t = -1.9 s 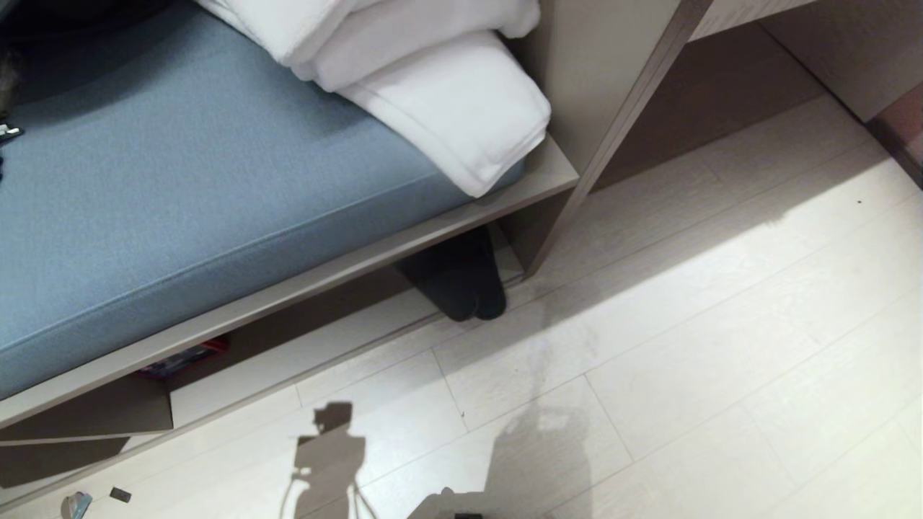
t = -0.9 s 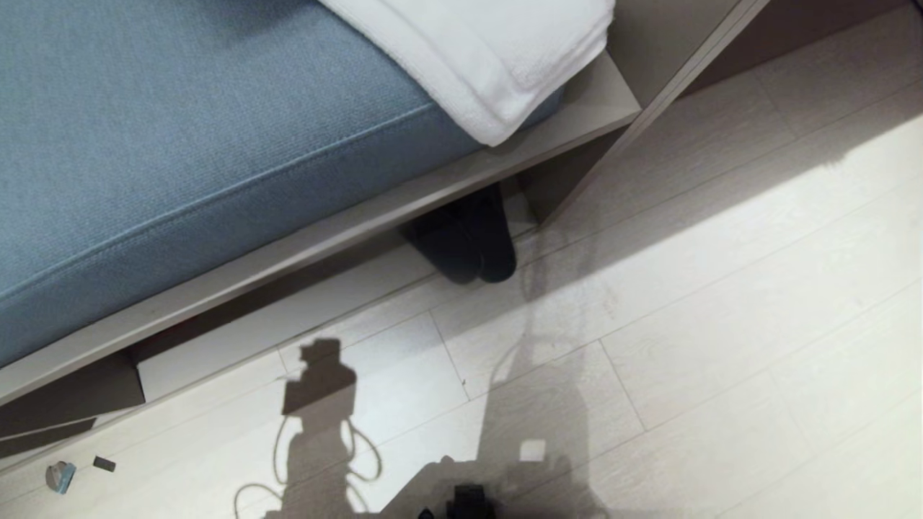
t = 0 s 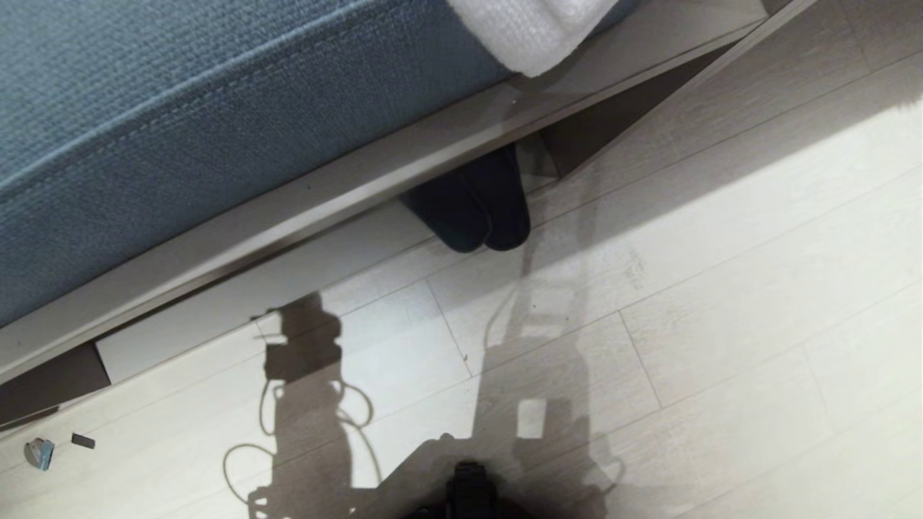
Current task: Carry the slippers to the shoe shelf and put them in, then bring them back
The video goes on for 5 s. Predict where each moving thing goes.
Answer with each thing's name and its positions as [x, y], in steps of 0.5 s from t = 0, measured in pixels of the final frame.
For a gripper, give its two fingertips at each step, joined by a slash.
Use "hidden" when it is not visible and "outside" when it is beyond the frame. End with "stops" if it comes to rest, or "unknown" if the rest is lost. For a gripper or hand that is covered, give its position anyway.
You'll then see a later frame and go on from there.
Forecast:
robot's right gripper: outside outside [887, 402]/[890, 401] [709, 286]/[710, 285] [588, 260]/[589, 259] [529, 232]/[558, 219] [480, 208]/[534, 185] [459, 170]/[523, 147] [441, 161]/[507, 136] [429, 153]/[495, 127] [435, 143]/[474, 126]

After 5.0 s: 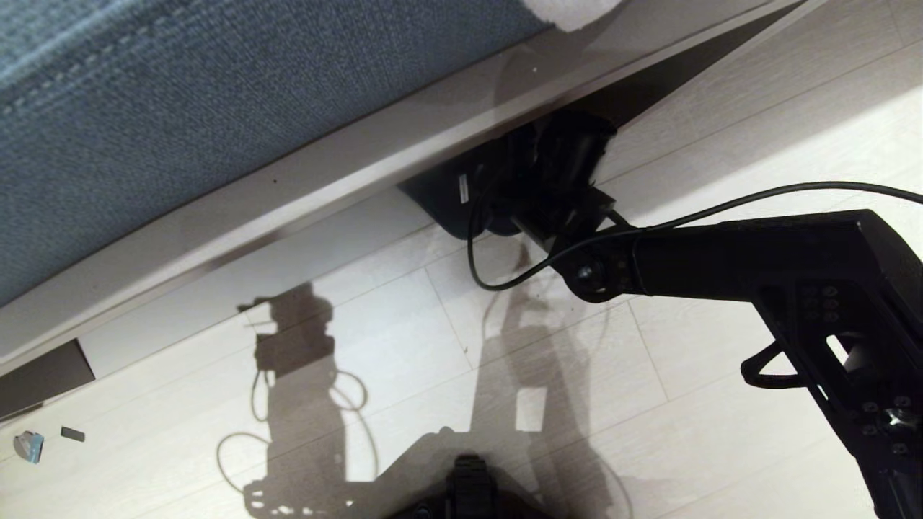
grey slipper: [438, 189] [437, 188] [428, 192] [414, 216] [433, 257] [482, 303] [595, 349] [771, 364] [893, 387] [908, 470] [863, 488]
grey slipper: [495, 182] [492, 181] [490, 184] [493, 201] [523, 230] [587, 269] [715, 303] [805, 314] hidden hidden [919, 483]
robot's right gripper: [435, 143]/[474, 126] [452, 139]/[453, 139] [442, 131]/[444, 130] [435, 171]/[437, 171] [474, 226]/[476, 224] [544, 274]/[546, 272] [662, 333]/[663, 331] [879, 339]/[880, 338] outside outside outside

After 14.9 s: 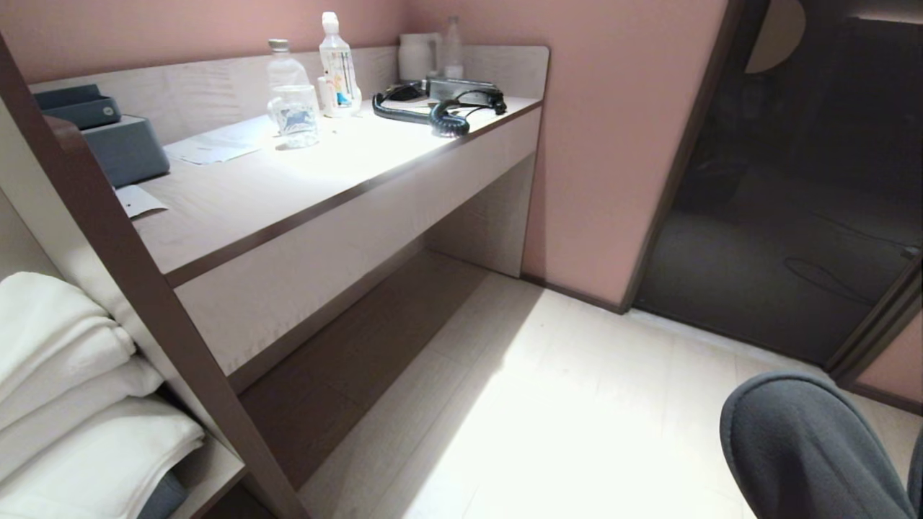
grey slipper: [836, 497] [836, 497] [836, 497] [836, 497] [836, 497] [836, 497] [836, 497] [836, 497] [836, 497] [836, 497] [844, 475]

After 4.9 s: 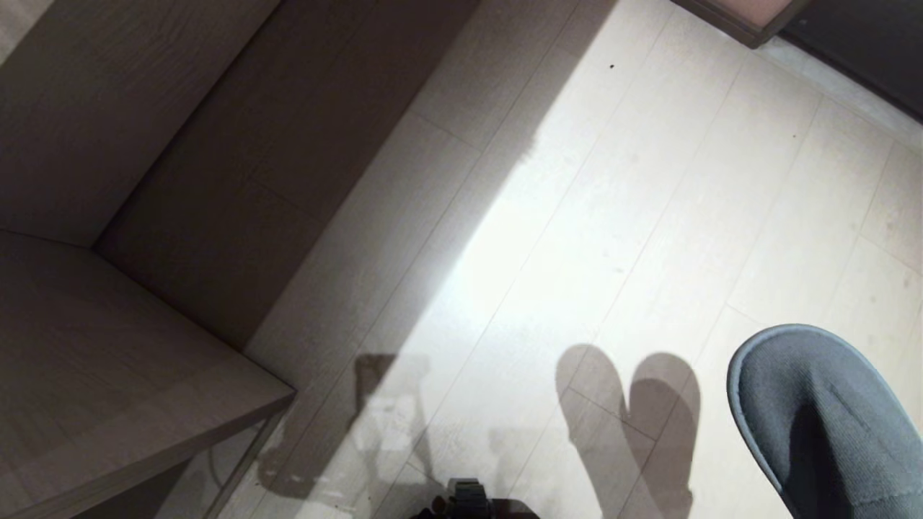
grey slipper: [857, 483] [759, 425] [653, 317] [556, 268] [527, 289] [524, 297] stops
grey slipper: hidden [861, 391] [727, 300] [614, 257] [579, 279] [574, 288] stops
robot's right gripper: outside [835, 411]/[837, 410] [695, 293]/[696, 293] [586, 259]/[587, 259] [561, 284]/[562, 283] [549, 298]/[571, 289] [544, 325]/[579, 308] [570, 333]/[603, 316] [664, 306]/[666, 305] [888, 325]/[890, 324] outside

